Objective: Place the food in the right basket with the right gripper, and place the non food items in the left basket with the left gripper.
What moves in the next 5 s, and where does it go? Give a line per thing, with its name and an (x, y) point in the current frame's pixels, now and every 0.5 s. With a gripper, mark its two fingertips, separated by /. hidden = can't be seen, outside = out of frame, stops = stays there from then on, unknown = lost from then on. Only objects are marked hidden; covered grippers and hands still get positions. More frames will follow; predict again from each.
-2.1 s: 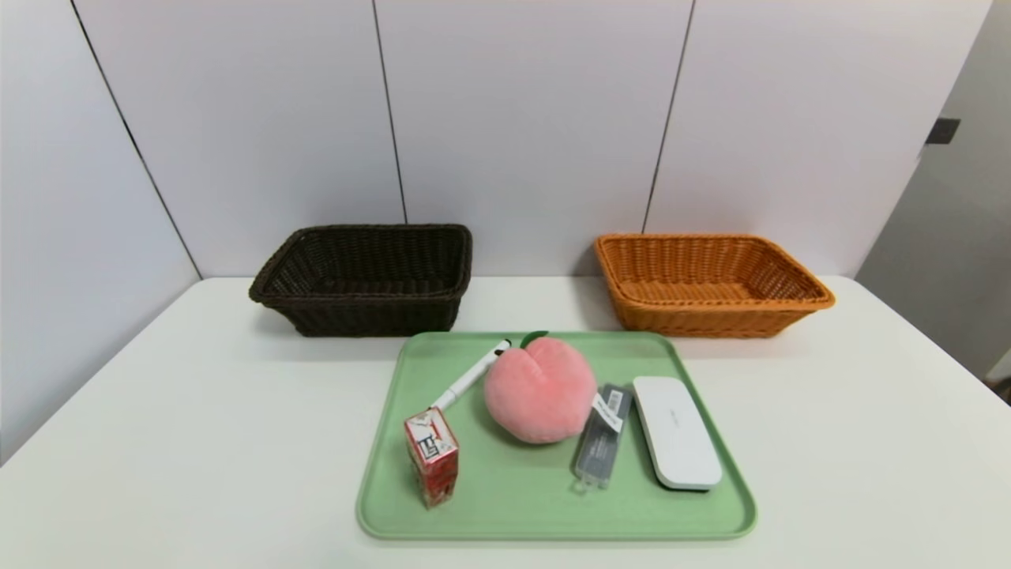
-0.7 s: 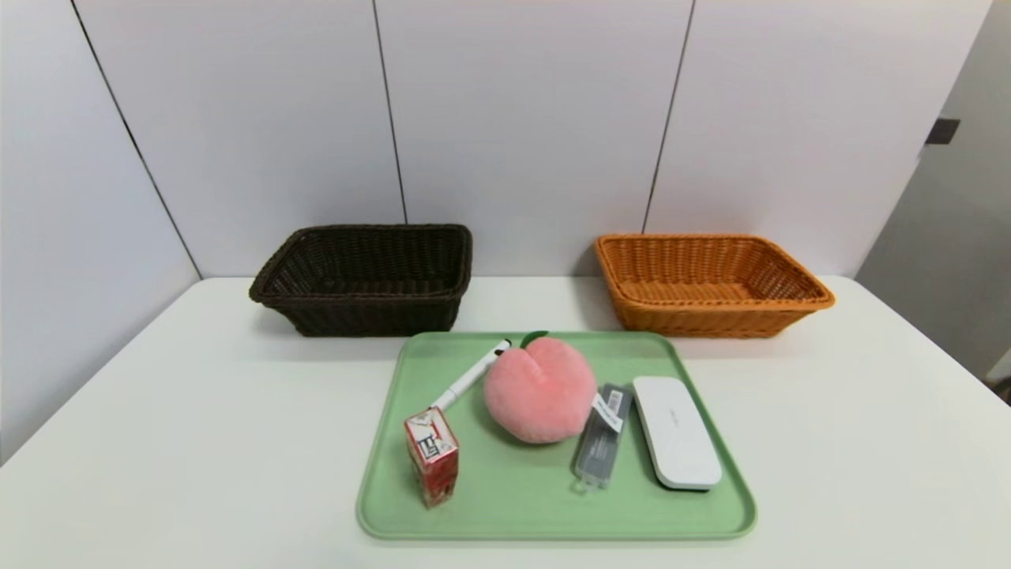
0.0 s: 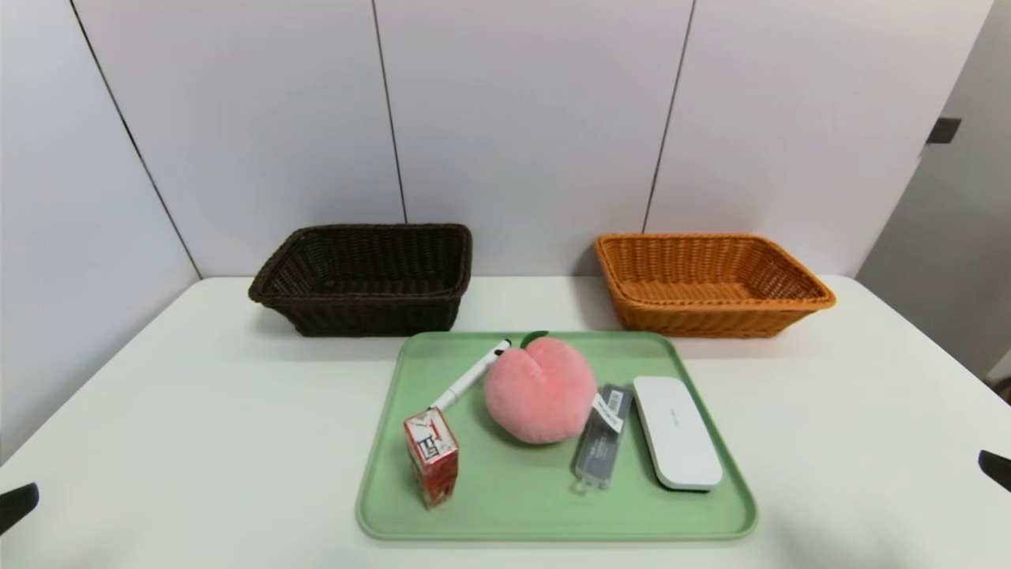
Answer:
robot's left gripper: outside/(17, 492) (10, 430)/(122, 428) (78, 438)/(178, 448) (94, 445)/(190, 467) (99, 449)/(194, 473) stops
robot's right gripper: (990, 441)/outside (940, 464)/outside (893, 428)/(981, 411) (766, 355)/(835, 329) (598, 329)/(665, 303) (467, 362)/(544, 325) (388, 401)/(475, 350) (361, 467)/(446, 403) (367, 490)/(447, 425) (378, 470)/(428, 431) (397, 456)/(419, 439)

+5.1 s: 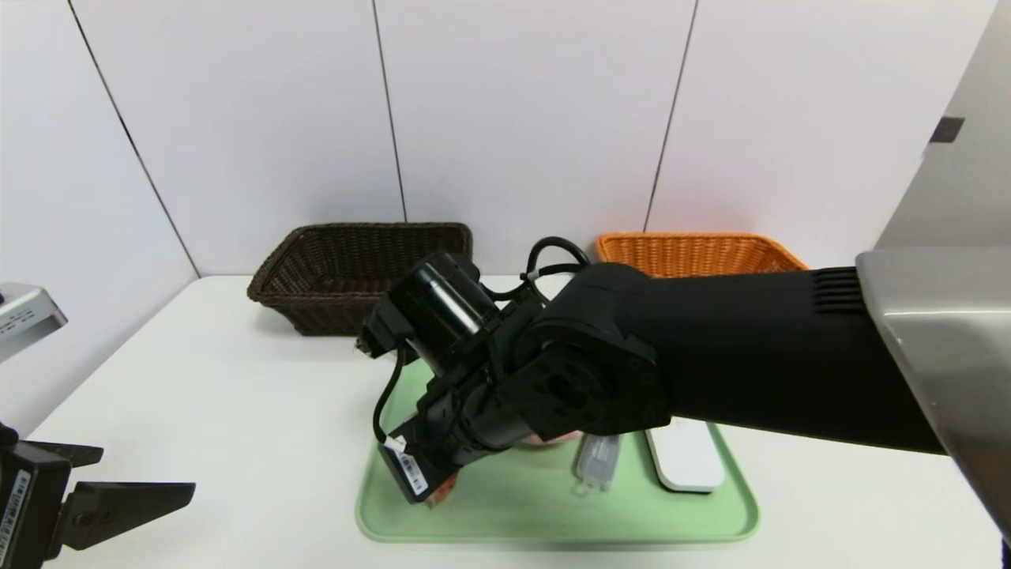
red drink carton: (436, 457) (478, 341) (581, 209) (669, 212) (694, 238) (684, 263) (683, 278) (701, 285) stops
robot's left gripper: (93, 453)/(188, 480) (88, 453)/(183, 481) (91, 450)/(186, 477) (91, 455)/(186, 481) (93, 462)/(187, 489) (93, 472)/(188, 500) (92, 472)/(186, 500) (89, 472)/(184, 499) (95, 448)/(189, 473) (139, 394)/(231, 405) (223, 351)/(309, 353)
robot's right gripper: (396, 452)/(418, 434) (426, 312)/(450, 302) (553, 184)/(573, 183) (659, 186)/(677, 187) (682, 221)/(698, 224) (675, 243)/(689, 247) (660, 246)/(696, 258) (681, 224)/(729, 240) (724, 187)/(784, 208) (789, 185)/(867, 195) (805, 248)/(892, 244)

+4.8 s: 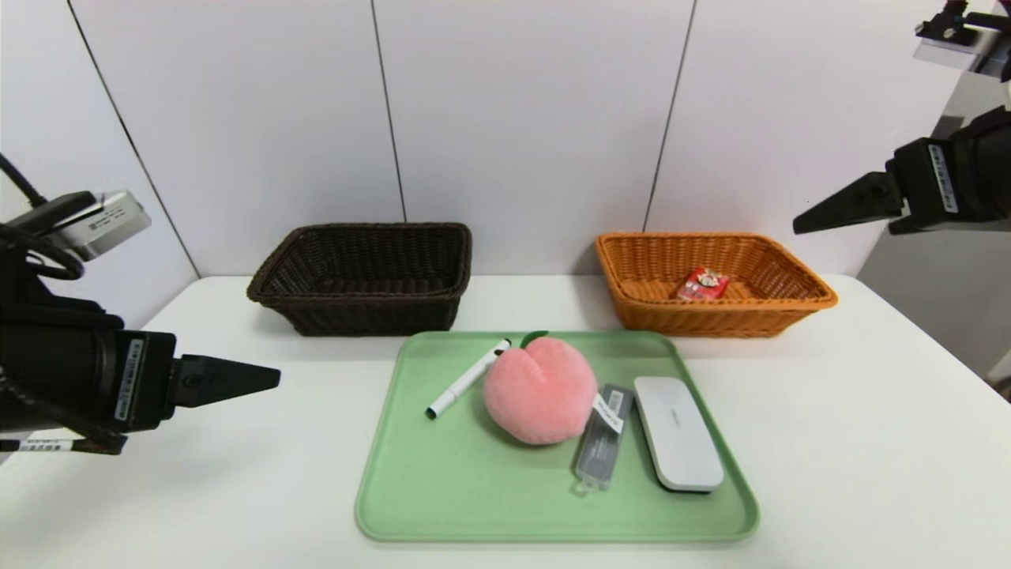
robot's left gripper: (186, 363)/(274, 370) (284, 331)/(369, 338) (384, 341)/(455, 372) (437, 360)/(499, 395) (431, 362)/(490, 399) (427, 352)/(487, 391) (420, 359)/(474, 399) (428, 365)/(481, 403) (433, 369)/(484, 407) stops
robot's right gripper: (801, 218)/(889, 217) (805, 292)/(891, 283) (818, 291)/(906, 287) (824, 303)/(912, 300) (833, 315)/(922, 312) (829, 318)/(919, 317) (829, 319)/(919, 319) (824, 330)/(914, 328) (825, 337)/(914, 335) (827, 341)/(917, 339) (831, 342)/(921, 340)

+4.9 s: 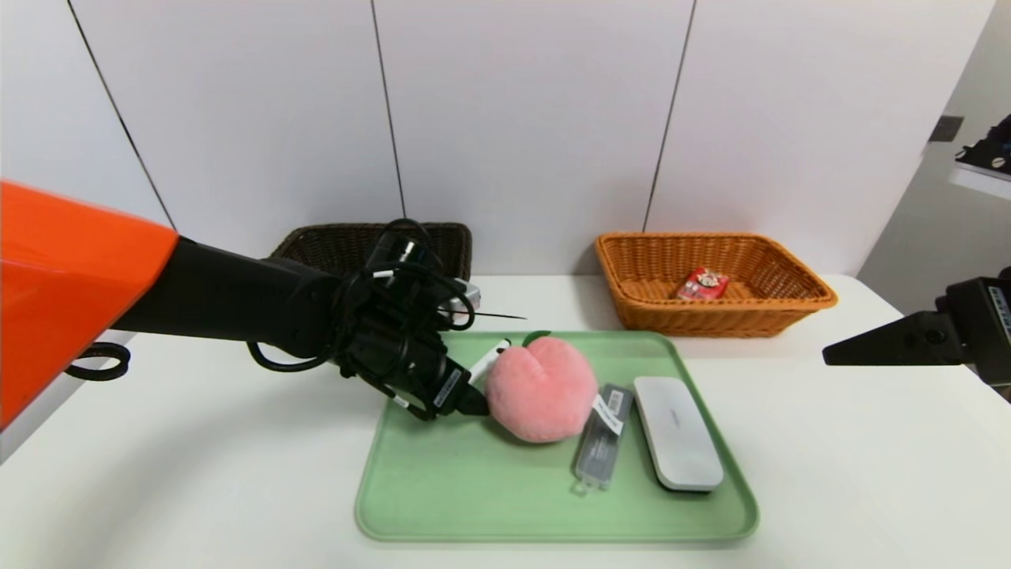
white marker pen: (469, 378) (469, 378) (467, 376) (463, 370) (441, 357) (427, 322) (389, 248) (357, 239) (352, 256) (360, 293) (370, 301)
robot's left gripper: (435, 373)/(486, 409) (443, 379)/(473, 401) (455, 389)/(459, 392) (448, 380)/(452, 383) (420, 371)/(424, 375) (406, 338)/(412, 341) (367, 230)/(372, 233) (335, 247)/(337, 252) (334, 258)/(335, 263) (338, 252)/(342, 271) (325, 226)/(345, 262)
robot's right gripper: (831, 342)/(921, 340) (830, 343)/(919, 341) (830, 342)/(919, 341) (829, 341)/(918, 343) (829, 341)/(918, 342) (835, 340)/(923, 342) (839, 339)/(927, 340) (843, 343)/(930, 343) (846, 353)/(934, 351) stops

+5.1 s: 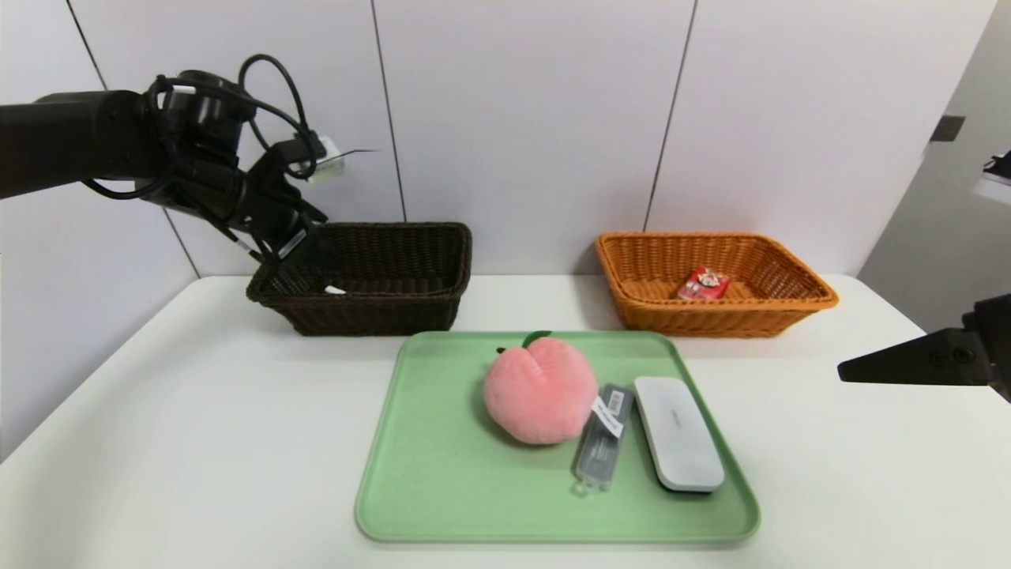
pink plush peach: (540, 390) (540, 390) (540, 390) (540, 390) (538, 390) (535, 389) (531, 390) (530, 392) (536, 367) (597, 308) (676, 238)
robot's left gripper: (322, 222)/(345, 259) (305, 248)/(349, 268) (284, 322)/(344, 327) (265, 360)/(339, 370) (268, 367)/(345, 383) (266, 373)/(344, 390) (264, 379)/(341, 397) (265, 378)/(342, 396) stops
robot's right gripper: (845, 358)/(934, 357) (824, 337)/(910, 337) (715, 322)/(795, 314) (589, 319)/(665, 304) (537, 338)/(611, 317) (515, 356)/(584, 335) (506, 369)/(574, 349) (517, 373)/(558, 360) (531, 349)/(553, 343) (571, 255)/(595, 253) (683, 188)/(706, 191)

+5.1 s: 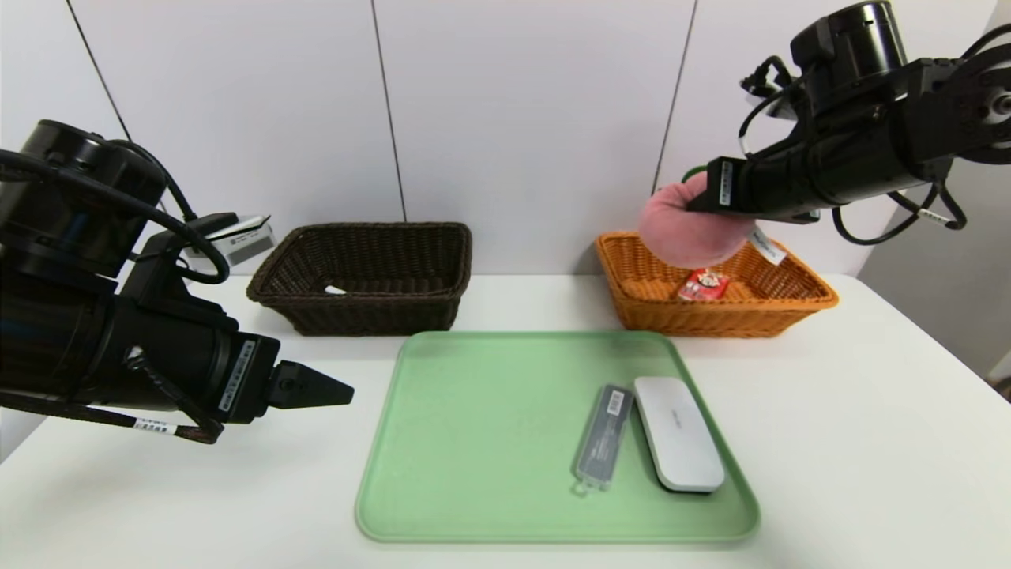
pink plush peach: (697, 220) (704, 249) (698, 258) (690, 262) (671, 262) (653, 262) (641, 262) stops
robot's left gripper: (270, 372)/(346, 390) (271, 372)/(347, 389) (270, 373)/(346, 390) (268, 374)/(344, 391) (262, 377)/(339, 395) (258, 374)/(335, 392) (314, 317)/(390, 330) (433, 315)/(522, 324) (499, 368)/(589, 388) (528, 395)/(616, 425) (546, 404)/(633, 436)
robot's right gripper: (695, 199)/(717, 202) (707, 227)/(727, 230) (694, 236)/(728, 241) (687, 229)/(738, 238) (697, 216)/(757, 226) (747, 185)/(818, 200) (823, 190)/(912, 211) (905, 256)/(1009, 274) (919, 295)/outside (916, 307)/outside (910, 317)/(1009, 335)

